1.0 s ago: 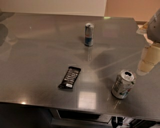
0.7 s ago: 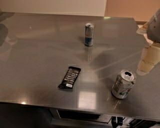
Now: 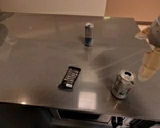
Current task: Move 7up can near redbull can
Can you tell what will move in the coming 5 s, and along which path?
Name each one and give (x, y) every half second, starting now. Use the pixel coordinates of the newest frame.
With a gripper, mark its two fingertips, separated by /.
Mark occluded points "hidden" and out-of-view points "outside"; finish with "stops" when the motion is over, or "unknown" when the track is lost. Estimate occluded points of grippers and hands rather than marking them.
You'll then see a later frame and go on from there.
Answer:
silver 7up can: (124, 84) (124, 84) (124, 84) (123, 84) (123, 85) (122, 77) (119, 60) (114, 50) (108, 40) (106, 39) (103, 40)
robot gripper: (136, 37)/(140, 79) (129, 46)/(137, 90) (125, 53)/(135, 98) (122, 60)/(132, 99) (119, 72)/(124, 91) (118, 65)/(122, 81) (117, 48)/(118, 62) (112, 38)/(112, 51) (108, 29)/(106, 40) (105, 29)/(102, 39) (102, 30)/(99, 39)

